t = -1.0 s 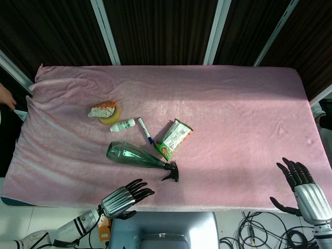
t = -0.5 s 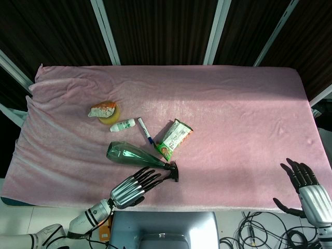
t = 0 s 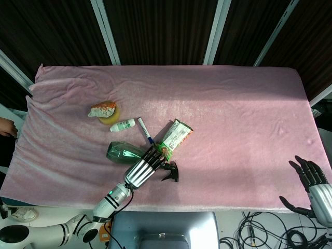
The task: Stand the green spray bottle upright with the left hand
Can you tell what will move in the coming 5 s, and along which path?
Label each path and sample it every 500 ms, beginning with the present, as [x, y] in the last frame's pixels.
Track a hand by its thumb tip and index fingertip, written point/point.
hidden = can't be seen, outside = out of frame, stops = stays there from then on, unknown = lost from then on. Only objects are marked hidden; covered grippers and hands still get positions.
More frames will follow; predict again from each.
green spray bottle: [139, 158] [137, 156] [132, 149] [132, 148] [125, 147] [119, 153] [116, 153] [115, 153] [114, 152] [112, 151] [108, 151]
left robot hand: [157, 169]/[167, 159] [153, 165]/[157, 155] [143, 160]/[152, 147] [136, 155]/[138, 135] [125, 151]/[121, 128] [121, 158]/[117, 141] [117, 159]/[113, 141] [116, 159]/[112, 141] [114, 158]/[110, 140] [112, 157]/[107, 135] [104, 158]/[95, 130]
right robot hand: [280, 196]/[289, 161] [281, 197]/[290, 161] [279, 197]/[287, 162] [275, 197]/[283, 162] [273, 197]/[281, 163] [272, 198]/[279, 163] stops

